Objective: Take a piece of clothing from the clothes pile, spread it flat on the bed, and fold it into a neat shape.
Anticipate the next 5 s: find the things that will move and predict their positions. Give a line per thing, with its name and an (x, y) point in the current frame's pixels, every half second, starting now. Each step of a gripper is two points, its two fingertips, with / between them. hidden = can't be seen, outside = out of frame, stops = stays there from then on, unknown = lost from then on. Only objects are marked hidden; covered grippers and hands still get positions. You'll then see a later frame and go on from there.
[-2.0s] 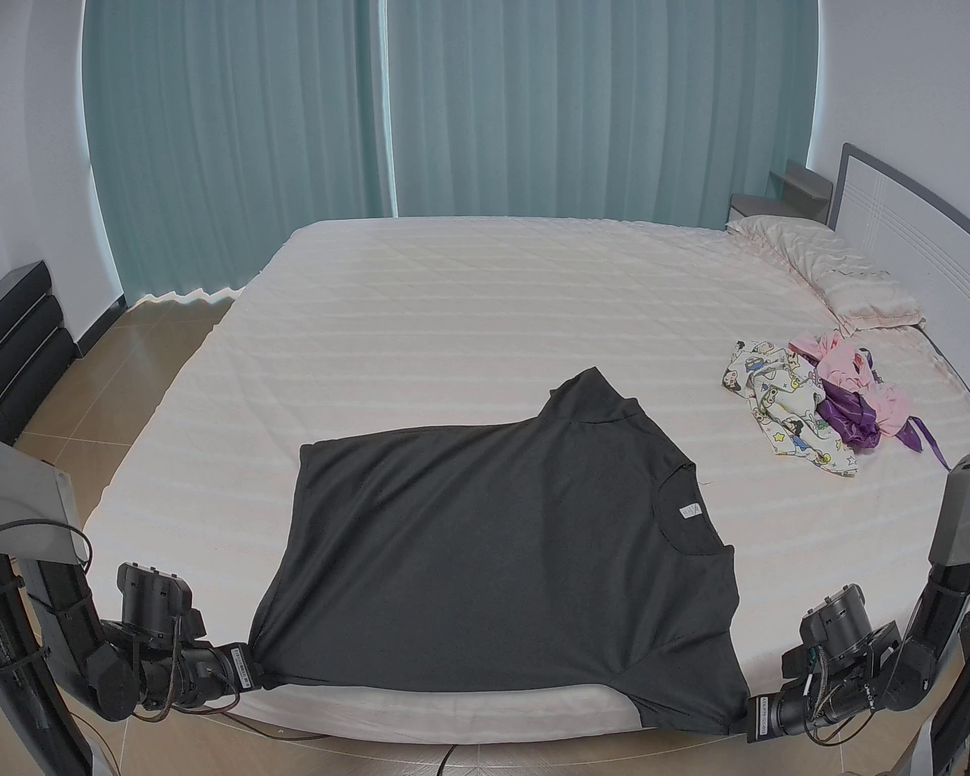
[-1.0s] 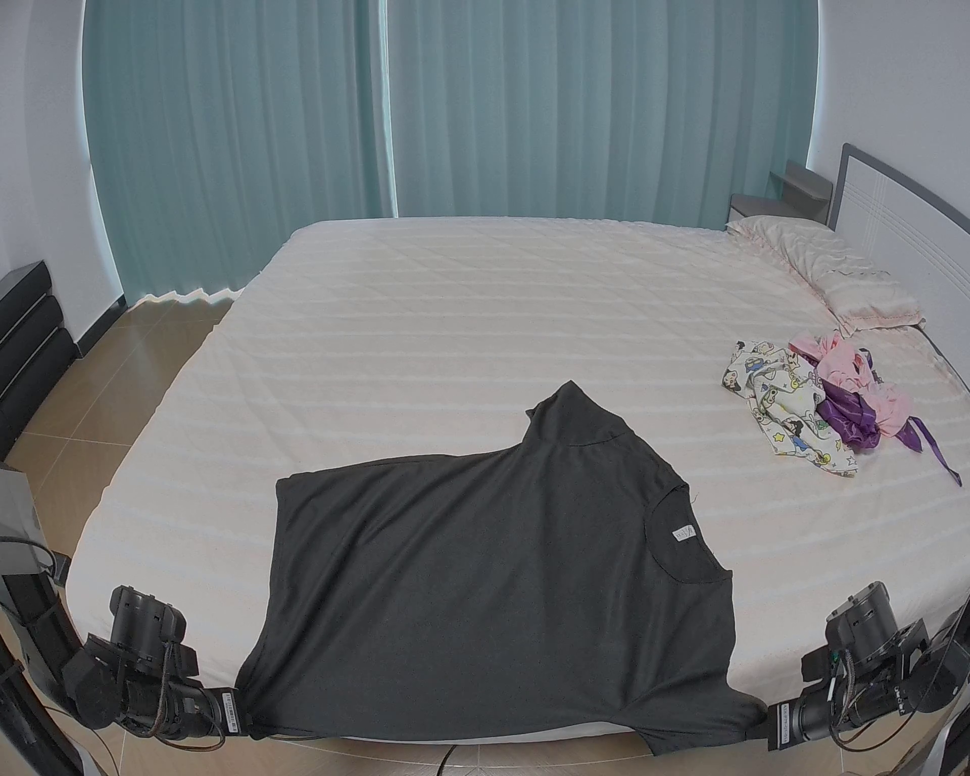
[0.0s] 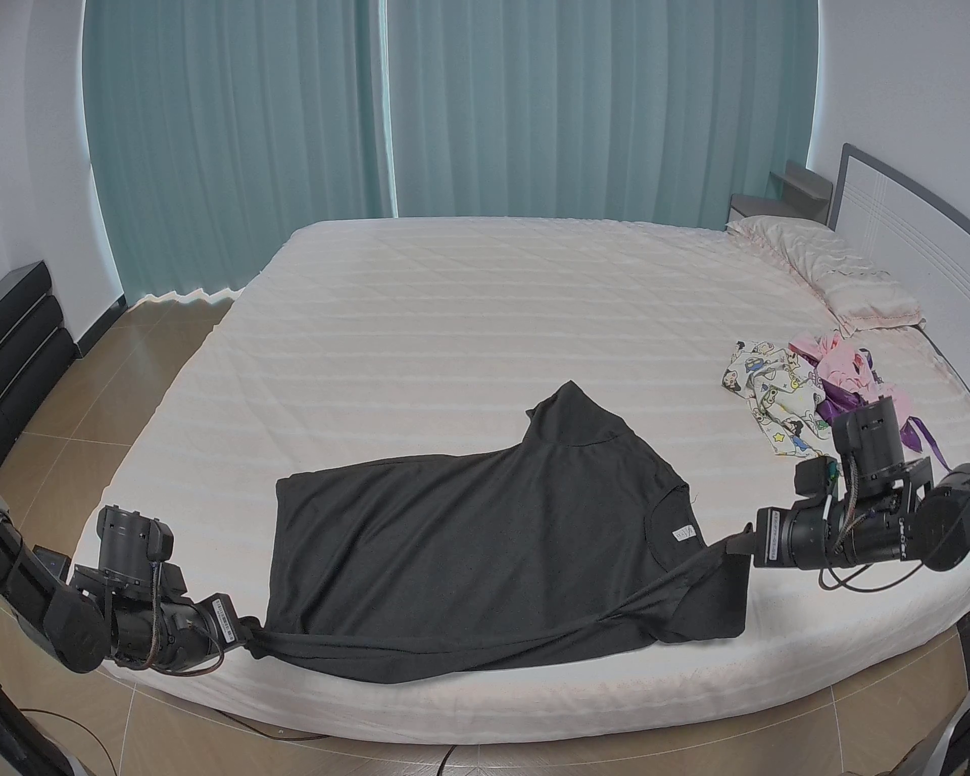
black T-shirt: (503, 555) (503, 550) (502, 545) (502, 541) stops
robot's left gripper: (245, 635)/(248, 634) (257, 605)/(260, 603) (252, 593)/(255, 590) (236, 609)/(239, 607) (241, 591)/(244, 589) (255, 573)/(257, 571) (266, 568)/(269, 565) (245, 588)/(292, 549) (239, 616)/(285, 571) (245, 631)/(287, 584) (245, 633)/(287, 586)
robot's right gripper: (728, 544)/(732, 544) (694, 503)/(698, 503) (688, 486)/(692, 486) (692, 472)/(695, 473) (691, 467)/(694, 468) (682, 465)/(685, 466) (673, 475)/(676, 476) (673, 484)/(676, 485) (690, 525)/(694, 526) (695, 579)/(711, 580) (672, 570)/(729, 580)

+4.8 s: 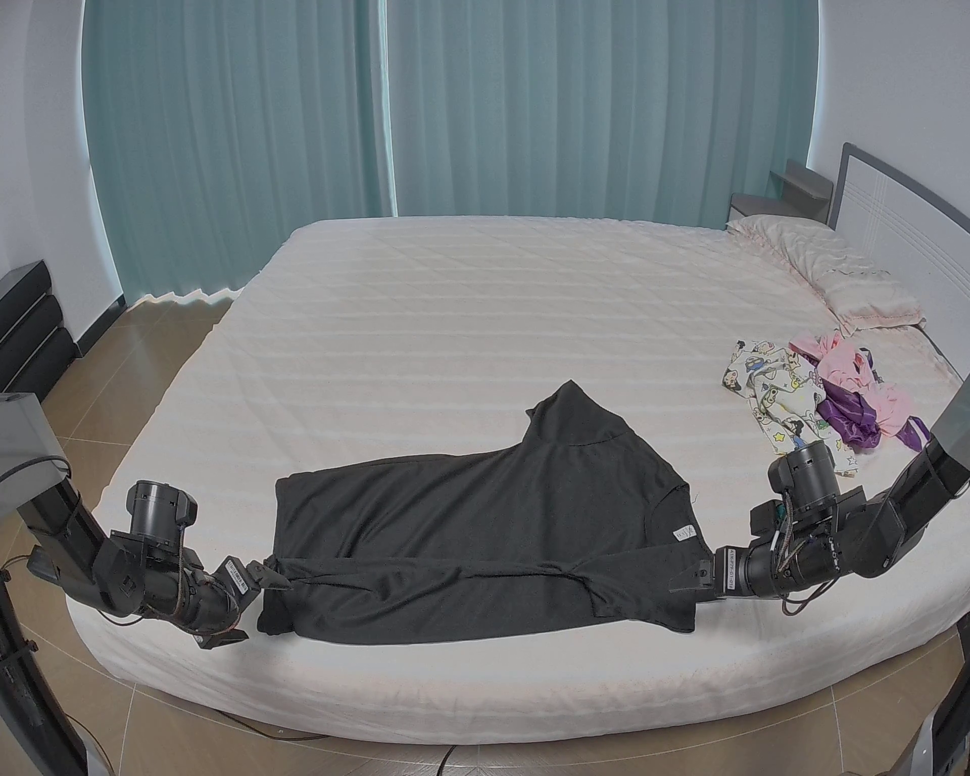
robot's left gripper: (245, 634)/(288, 587) (246, 611)/(287, 563) (252, 617)/(293, 569) (251, 620)/(292, 571) (244, 573)/(283, 524) (262, 571)/(303, 526) (283, 565)/(286, 562) (262, 567)/(264, 565) (269, 553)/(272, 550) (265, 554)/(267, 551) (248, 581)/(285, 534)
robot's right gripper: (673, 583)/(731, 588) (660, 554)/(712, 573) (649, 547)/(700, 567) (674, 544)/(676, 545) (684, 505)/(686, 507) (682, 507)/(684, 509) (677, 514)/(679, 515) (680, 505)/(682, 506) (681, 493)/(683, 495) (679, 501)/(681, 502) (664, 489)/(702, 521)

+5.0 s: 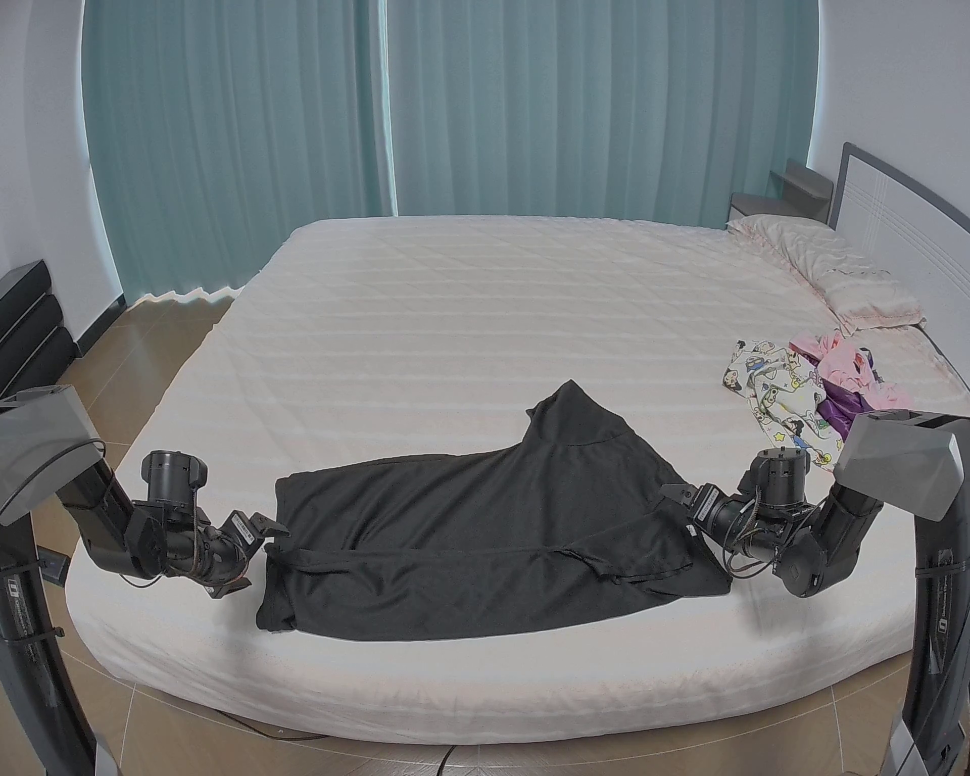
robot's left gripper: (248, 581)/(285, 534) (245, 622)/(293, 601) (253, 596)/(299, 582) (269, 619)/(306, 609) (272, 620)/(275, 619) (262, 630)/(266, 629) (232, 623)/(277, 607) (244, 561)/(279, 517) (268, 552)/(302, 500) (290, 583)/(331, 535) (289, 560)/(327, 512)

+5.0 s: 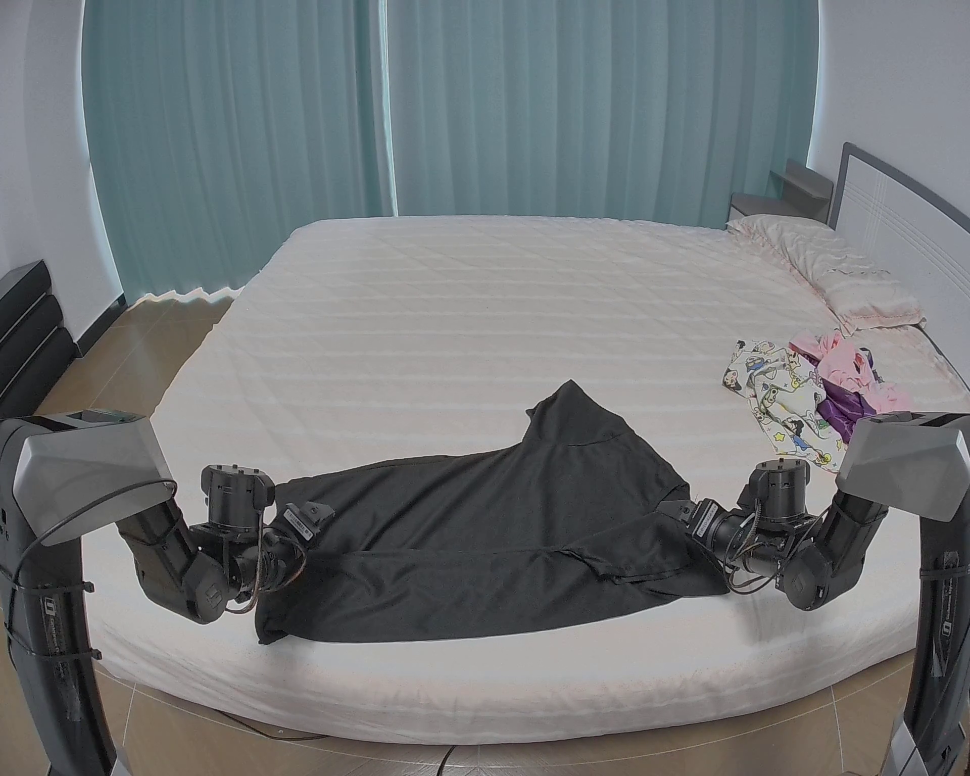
robot's left gripper: (289, 560)/(327, 512) (250, 534)/(279, 482) (249, 552)/(286, 512) (249, 569)/(288, 535) (275, 567)/(277, 566) (265, 568)/(268, 566) (260, 569)/(262, 567) (261, 570)/(263, 568) (261, 571)/(263, 569) (262, 575)/(264, 573) (259, 579)/(269, 571)
robot's right gripper: (662, 506)/(702, 537) (662, 503)/(702, 534) (662, 507)/(701, 537) (659, 510)/(700, 540) (661, 509)/(701, 539) (665, 499)/(706, 525) (657, 503)/(698, 522) (645, 517)/(686, 525) (662, 524)/(665, 525) (669, 502)/(671, 502) (663, 499)/(669, 500)

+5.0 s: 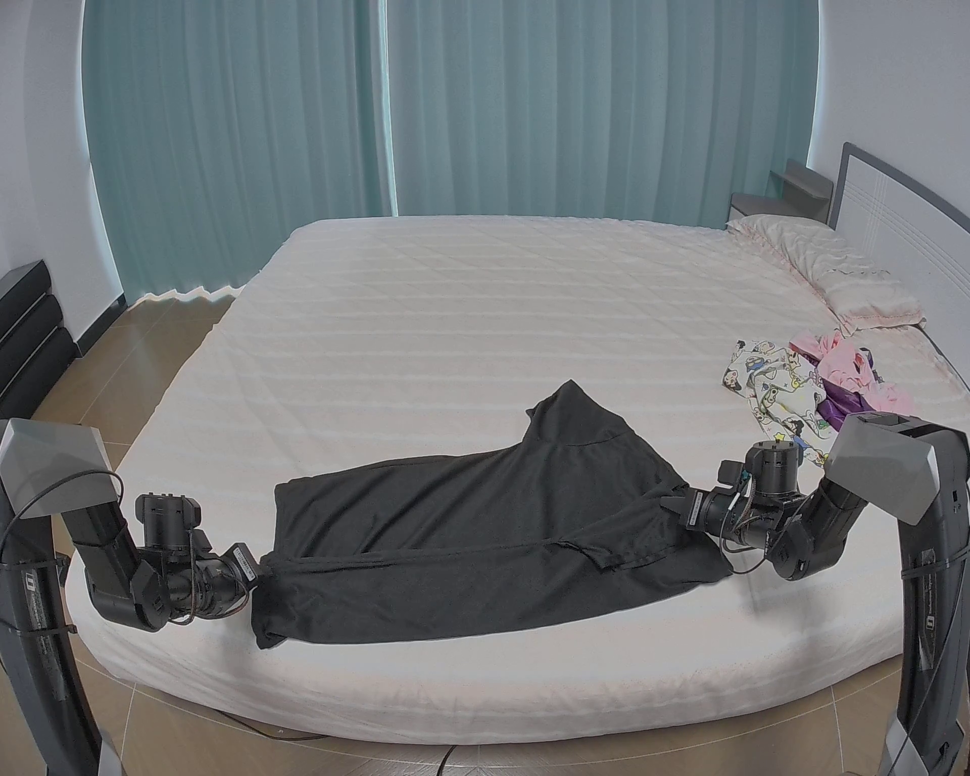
robot's left gripper: (259, 579)/(269, 571) (249, 592)/(288, 556) (247, 589)/(281, 550) stops
robot's right gripper: (663, 499)/(669, 500) (663, 475)/(703, 500) (648, 516)/(684, 560) (630, 521)/(668, 562) (632, 529)/(657, 554) (652, 552)/(655, 554) (660, 548)/(662, 550) (665, 571)/(667, 573) (650, 558)/(698, 592) (648, 504)/(692, 536) (651, 519)/(662, 528)

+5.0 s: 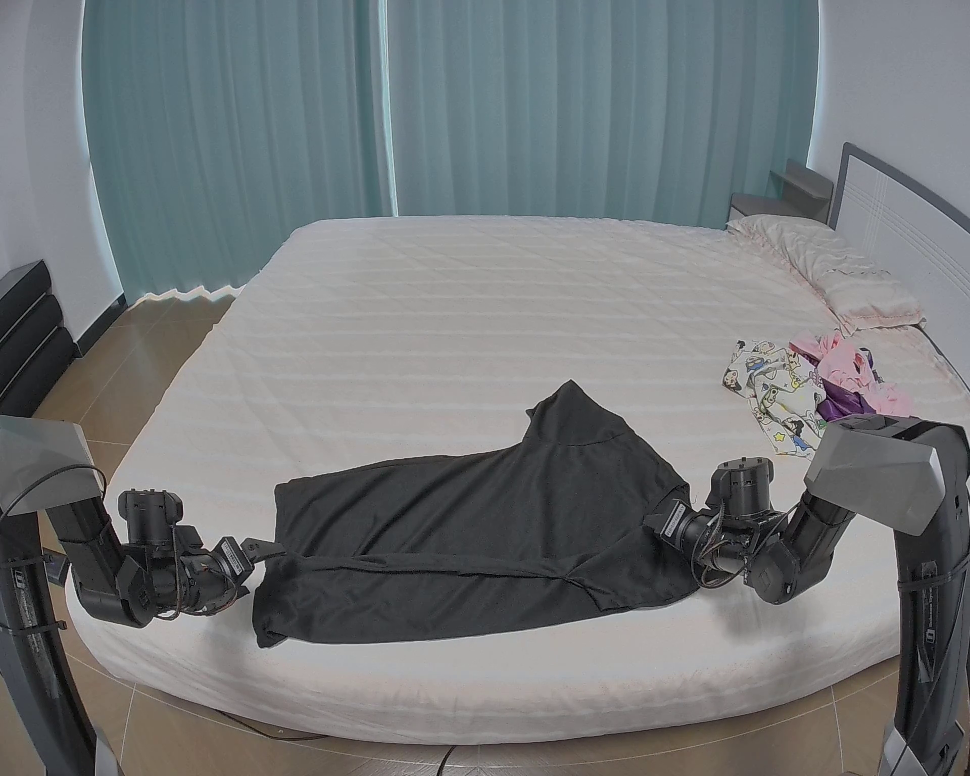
robot's left gripper: (246, 589)/(281, 550) (246, 588)/(281, 550) (246, 588)/(281, 550) (246, 589)/(281, 551) (246, 589)/(281, 551) (246, 589)/(281, 551) (246, 589)/(281, 551) (246, 593)/(281, 554) (252, 589)/(288, 562) (252, 605)/(294, 583) (272, 630)/(275, 628)
robot's right gripper: (651, 519)/(662, 528) (664, 508)/(666, 510) (668, 502)/(672, 506) (650, 503)/(687, 533) (640, 497)/(676, 526) (659, 508)/(661, 510) (671, 494)/(673, 496) (667, 492)/(679, 503) (661, 487)/(696, 516) stops

